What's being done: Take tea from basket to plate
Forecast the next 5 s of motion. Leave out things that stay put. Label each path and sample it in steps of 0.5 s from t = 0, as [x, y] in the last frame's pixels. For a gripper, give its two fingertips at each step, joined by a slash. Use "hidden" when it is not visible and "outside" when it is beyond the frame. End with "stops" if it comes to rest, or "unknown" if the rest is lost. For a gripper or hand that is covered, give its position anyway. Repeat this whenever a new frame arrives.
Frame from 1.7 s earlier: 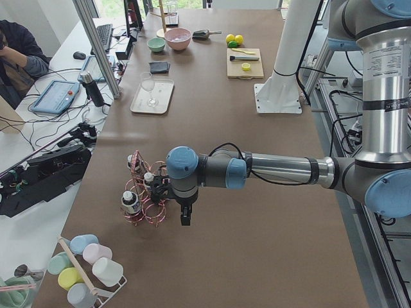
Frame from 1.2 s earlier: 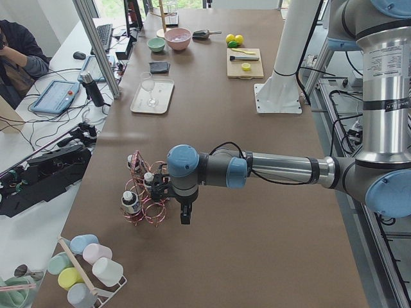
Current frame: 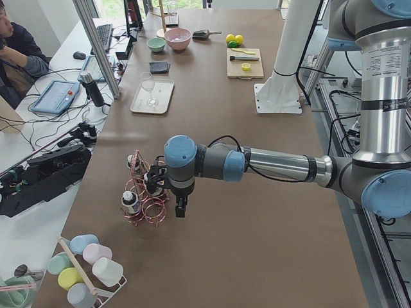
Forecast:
robot's left gripper: [182, 213]/[185, 190] [180, 209]/[183, 186] [180, 209]/[184, 187] [180, 209]/[183, 186] [176, 200]/[183, 178] [160, 187]/[179, 173] [141, 181]/[167, 175] [112, 173]/[138, 173] [117, 160]/[142, 160] [124, 164]/[148, 163] [128, 167]/[150, 166]

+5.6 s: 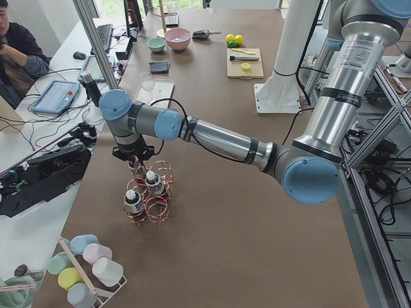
copper wire basket: [148, 191] [153, 174] [159, 150] [170, 116] [187, 97] [198, 88] [201, 87] [204, 86] [205, 86] stops
tea bottle with white cap: [138, 168] [142, 154] [149, 131] [162, 101] [179, 84] [190, 76] [192, 75] [195, 75] stops
tea bottle with white cap: [155, 185] [160, 170] [167, 146] [178, 115] [194, 96] [205, 87] [208, 86] [210, 85] stops
tea bottle with white cap: [134, 203] [137, 188] [143, 163] [156, 127] [176, 108] [188, 99] [192, 97] [195, 95] stops
robot's left gripper: [136, 164]/[142, 164] [138, 147]/[144, 147] [141, 114]/[147, 114] [157, 83]/[162, 84] [179, 64]/[184, 64] [192, 58]/[196, 58] [198, 56]/[202, 56] [200, 58]/[204, 58] stops
robot's right gripper: [208, 9]/[210, 4] [206, 8]/[206, 3] [201, 8]/[200, 4] [194, 13]/[191, 9] [192, 15]/[186, 12] [191, 17]/[183, 15] [192, 37]/[184, 33] [194, 50]/[186, 46] [196, 56]/[188, 51] [199, 63]/[191, 57] [199, 66]/[191, 60]

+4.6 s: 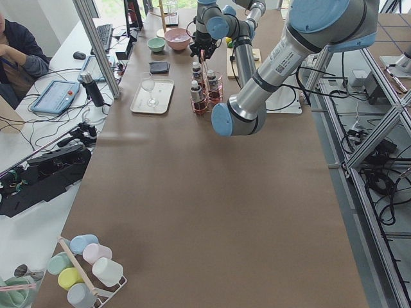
copper wire basket: [206, 88] [206, 88] [206, 88] [206, 88] [205, 88] [204, 88] [205, 88] [204, 87] [201, 85] [197, 84] [180, 103]
tea bottle with white cap: [198, 76] [198, 76] [198, 76] [195, 72] [192, 67] [188, 62] [180, 49] [171, 44] [161, 48] [150, 58] hidden
tea bottle with white cap: [213, 86] [213, 86] [213, 86] [212, 86] [211, 86] [210, 86] [211, 86] [211, 85] [208, 84] [203, 83] [186, 102]
tea bottle with white cap: [197, 97] [197, 97] [197, 97] [198, 97] [198, 97] [198, 97] [198, 97] [197, 96] [193, 96] [188, 95] [168, 115]
robot's left gripper: [200, 61]/[204, 61] [200, 61]/[204, 61] [200, 61]/[204, 61] [200, 61]/[204, 61] [200, 61]/[204, 61] [200, 61]/[204, 61] [200, 61]/[204, 61] [200, 60]/[204, 60] [197, 58]/[201, 58] [182, 60]/[187, 60] [163, 75]/[168, 75]
robot's right gripper: [199, 64]/[191, 58] [199, 66]/[191, 60] [197, 68]/[193, 65] [195, 68]/[192, 66] [193, 61]/[190, 58] [184, 47]/[181, 45] [176, 34]/[173, 32] [165, 29]/[163, 26] [156, 38]/[154, 35] [145, 51]/[144, 48] [149, 60]/[148, 58]

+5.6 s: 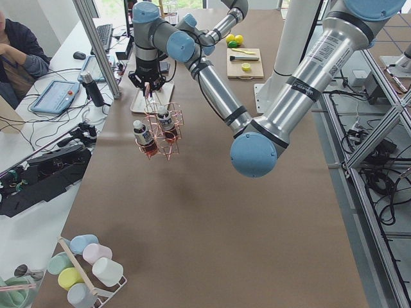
copper wire basket: [160, 126] [154, 157] [144, 170] [144, 179] [144, 185] [139, 188] [138, 188] [138, 188] [138, 188] [139, 187] [141, 185]
tea bottle with white cap: [167, 124] [160, 154] [152, 168] [151, 176] [150, 182] [146, 184] [145, 184] [146, 184] [146, 184] [148, 183] [151, 183]
tea bottle with white cap: [145, 138] [137, 172] [128, 185] [128, 195] [128, 201] [124, 203] [123, 204] stops
robot's left gripper: [143, 103]/[149, 104] [133, 129]/[139, 129] [131, 147]/[137, 147] [126, 160]/[132, 159] [122, 169]/[128, 169] [121, 167]/[127, 167] [121, 166]/[127, 166] [122, 165]/[128, 165] [122, 165]/[128, 165] [118, 163]/[132, 163] [112, 165]/[138, 163]
robot's right gripper: [151, 63]/[150, 60] [153, 64]/[150, 60] [155, 62]/[150, 54] [165, 40]/[161, 33] [181, 39]/[180, 30] [199, 24]/[195, 14] [205, 6]/outside [206, 7]/[205, 2] [206, 10]/[206, 5] stops

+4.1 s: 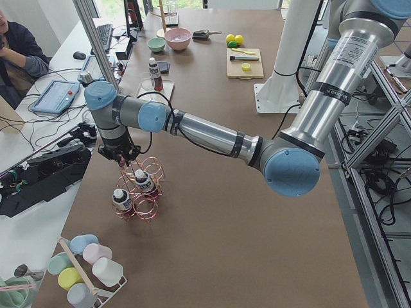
robot's left gripper: [122, 165]/[128, 165] [116, 162]/[133, 162] [116, 168]/[142, 164] [152, 190]/[167, 171] [179, 206]/[179, 184] [195, 221]/[194, 199] [203, 231]/[203, 208] stops

